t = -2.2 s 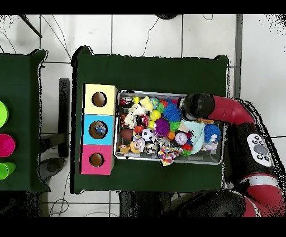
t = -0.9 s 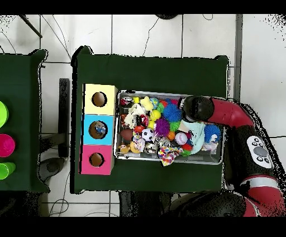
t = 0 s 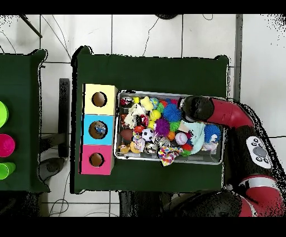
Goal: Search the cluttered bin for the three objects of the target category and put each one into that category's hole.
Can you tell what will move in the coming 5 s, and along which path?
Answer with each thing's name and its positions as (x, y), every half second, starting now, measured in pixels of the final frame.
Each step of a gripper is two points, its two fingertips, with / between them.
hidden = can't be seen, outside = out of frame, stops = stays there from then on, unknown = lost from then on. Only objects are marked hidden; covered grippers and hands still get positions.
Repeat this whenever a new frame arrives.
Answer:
gripper: (185, 104)/(189, 105) (183, 105)/(187, 106) (182, 106)/(186, 107) (182, 104)/(186, 105) (178, 100)/(182, 101) (172, 101)/(176, 102) (167, 104)/(172, 105) (157, 101)/(161, 102) (143, 102)/(148, 103) (133, 103)/(138, 104) (124, 103)/(128, 105)

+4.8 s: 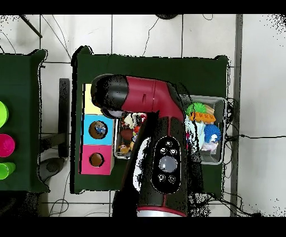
gripper: (128, 103)/(133, 104) (118, 106)/(123, 107) (110, 114)/(115, 116) (108, 119)/(113, 121) (106, 126)/(110, 127) (104, 126)/(108, 127) (104, 125)/(108, 127) (102, 126)/(107, 128) (100, 127)/(104, 129) (99, 126)/(108, 130) (101, 126)/(110, 130)

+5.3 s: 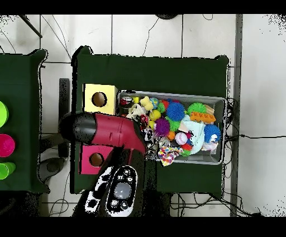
purple spiky ball: (162, 127) hidden hidden hidden (162, 127) (162, 127) (162, 127) (162, 127) (163, 127) (164, 126) (170, 125)
blue spiky ball: (176, 110) (176, 110) (176, 110) (176, 110) (176, 110) (176, 110) (176, 110) (176, 110) (176, 110) (178, 110) (184, 106)
green spiky ball with eyes: (173, 123) hidden hidden (173, 123) (173, 123) (173, 123) (173, 123) (173, 123) (173, 123) (174, 122) (178, 117)
white baseball: (181, 138) (181, 138) hidden hidden (181, 138) (181, 138) (181, 138) (181, 138) (182, 138) (183, 138) (189, 135)
yellow ball: (152, 125) hidden hidden hidden (152, 125) (152, 125) (152, 125) (152, 125) (153, 125) (155, 125) (160, 126)
red ball: hidden hidden hidden hidden hidden (139, 129) (139, 129) (139, 129) (139, 129) (141, 130) (148, 131)
gripper: (105, 123)/(114, 127) (125, 119)/(133, 124) (138, 120)/(146, 126) (144, 124)/(151, 129) (139, 135)/(146, 141) (133, 142)/(140, 148) (131, 143)/(138, 148) (131, 146)/(137, 151) (136, 149)/(142, 154) (139, 149)/(146, 154) (150, 146)/(156, 151)

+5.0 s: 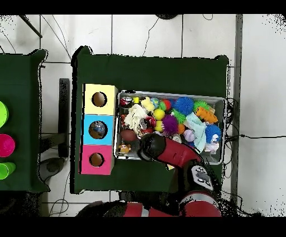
silver drink can: hidden hidden (149, 171) (127, 174) (123, 175) stops
purple spiky ball: (170, 125) (180, 122) (185, 124) (185, 123) (185, 123) (183, 123) (184, 127) stops
green spiky ball: (201, 108) (207, 106) stops
orange toy brick: (207, 115) (218, 110) stops
white baseball: (189, 135) (199, 135) hidden hidden hidden hidden hidden (198, 139) (198, 139) (198, 139) hidden
yellow ball: (159, 114) (164, 116) (164, 118) stops
yellow ball: (160, 126) (172, 124) (173, 125) (173, 125) (173, 125) (171, 124) stops
red ball: (148, 131) (160, 128) (162, 129) (162, 129) (162, 129) (160, 127) (155, 126) (154, 125) (154, 125) hidden hidden
polka-dot cloth: (172, 159) (181, 164) (183, 164) (184, 163) (183, 163) (182, 163) (180, 163) stops
light blue cloth: (198, 132) (205, 131) (208, 131) (209, 131) (208, 131) (207, 132) (205, 133) stops
tan round toy: hidden hidden (168, 147) (168, 147) (168, 147) (163, 147) (150, 146) (142, 146) stops
gripper: (150, 146)/(156, 151) (166, 143)/(173, 148) (178, 139)/(185, 144) (177, 139)/(184, 143) (176, 138)/(183, 143) (170, 138)/(177, 142) (158, 137)/(165, 141) (145, 136)/(152, 141) (142, 133)/(149, 138) (143, 133)/(150, 137) (148, 135)/(155, 140)

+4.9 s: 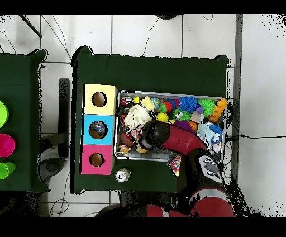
purple spiky ball: (184, 129) hidden hidden (184, 130) (184, 130) (184, 130) (184, 130) (184, 130) (183, 130) (178, 130) (170, 133)
green spiky ball with eyes: (182, 115) (182, 115) (182, 115) (182, 115) (182, 115) (182, 115) (182, 115) (182, 115) (182, 115) (178, 116) (172, 116)
white baseball: hidden hidden hidden hidden (198, 140) (198, 140) (198, 140) (198, 140) (196, 140) (192, 139) (185, 140)
small soccer ball: hidden hidden (173, 138) (173, 138) (173, 138) (173, 138) (173, 138) (173, 138) (173, 138) (169, 139) (163, 139)
yellow ball: (170, 126) hidden (170, 126) (170, 126) (170, 126) (170, 126) (170, 126) (170, 126) (170, 126) (167, 126) (162, 127)
light blue cloth: (204, 135) hidden (202, 140) (202, 140) (202, 140) (202, 140) (202, 140) (202, 140) (201, 140) (198, 139) (192, 137)
gripper: (147, 134)/(154, 139) (152, 135)/(159, 140) (166, 132)/(173, 138) (188, 132)/(194, 138) (206, 130)/(213, 137) (209, 130)/(215, 136) (204, 132)/(211, 138) (203, 132)/(209, 137) (202, 132)/(208, 137) (197, 130)/(204, 135) (187, 126)/(193, 131)

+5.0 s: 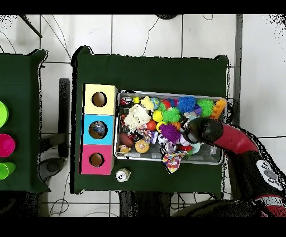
purple spiky ball: (170, 133) (167, 134) (165, 134) (163, 134) (161, 134) (158, 134) (155, 135) (153, 135) (153, 135) (151, 135) (151, 136)
green spiky ball with eyes: (172, 116) (168, 116) (167, 115) (165, 114) (163, 113) (162, 112) (162, 112) (161, 112) (161, 112) (162, 113) (163, 113)
white baseball: (185, 140) (182, 142) (182, 144) (181, 146) (179, 147) (177, 147) stops
yellow ball: (158, 116) (155, 115) (154, 116) (152, 116) (151, 116) stops
yellow ball: (162, 127) (158, 127) (156, 128) (154, 128) (153, 128) (152, 128) (151, 128) (151, 128) (150, 128) (148, 127) (148, 127)
red ball: (151, 125) (147, 124) (146, 124) (145, 124) (144, 123) (143, 123) (142, 123) (142, 123) (141, 123) stops
gripper: (185, 126)/(191, 131) (180, 124)/(185, 130) (176, 123)/(182, 129) (173, 122)/(178, 128) (170, 121)/(175, 127) (168, 120)/(173, 127) (166, 121)/(171, 128) (165, 121)/(170, 128) (165, 121)/(169, 128) (167, 125)/(167, 125) (169, 127)/(169, 127)

